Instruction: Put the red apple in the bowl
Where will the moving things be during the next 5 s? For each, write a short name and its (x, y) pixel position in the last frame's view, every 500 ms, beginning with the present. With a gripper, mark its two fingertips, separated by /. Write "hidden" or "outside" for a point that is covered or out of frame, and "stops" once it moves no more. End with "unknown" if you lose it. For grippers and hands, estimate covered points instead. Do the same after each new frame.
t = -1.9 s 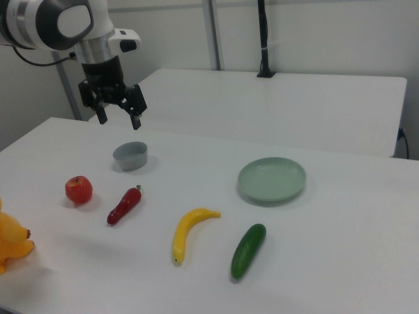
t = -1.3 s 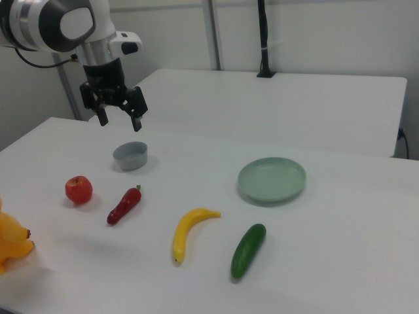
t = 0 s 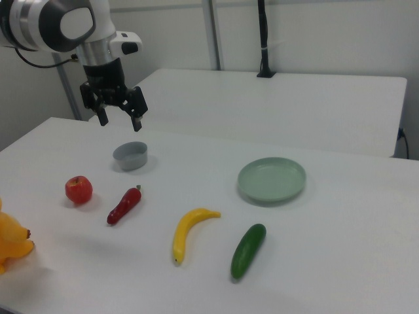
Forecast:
gripper: (138, 129)/(107, 124) (138, 129)/(107, 124) (138, 129)/(107, 124) (138, 129)/(107, 124) (138, 129)/(108, 124) (138, 129)/(108, 124) (139, 129)/(109, 124) (141, 130)/(110, 125) (132, 130)/(101, 127) (76, 133)/(46, 129) (76, 146)/(50, 141)

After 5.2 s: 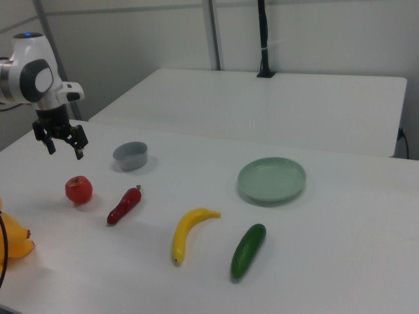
red apple: (79, 190) (80, 190) (81, 190) (83, 189) (96, 168) (109, 146) (119, 135) (124, 138) (126, 144) (128, 150) (128, 150)
gripper: (80, 157)/(55, 152) (84, 177)/(59, 174) (92, 188)/(68, 186) (91, 194)/(71, 193) (92, 182)/(74, 181) (118, 148)/(101, 145) (128, 144)/(111, 141) (133, 146)/(116, 143) (133, 153)/(115, 149) (132, 140)/(110, 136) (108, 97)/(84, 92)

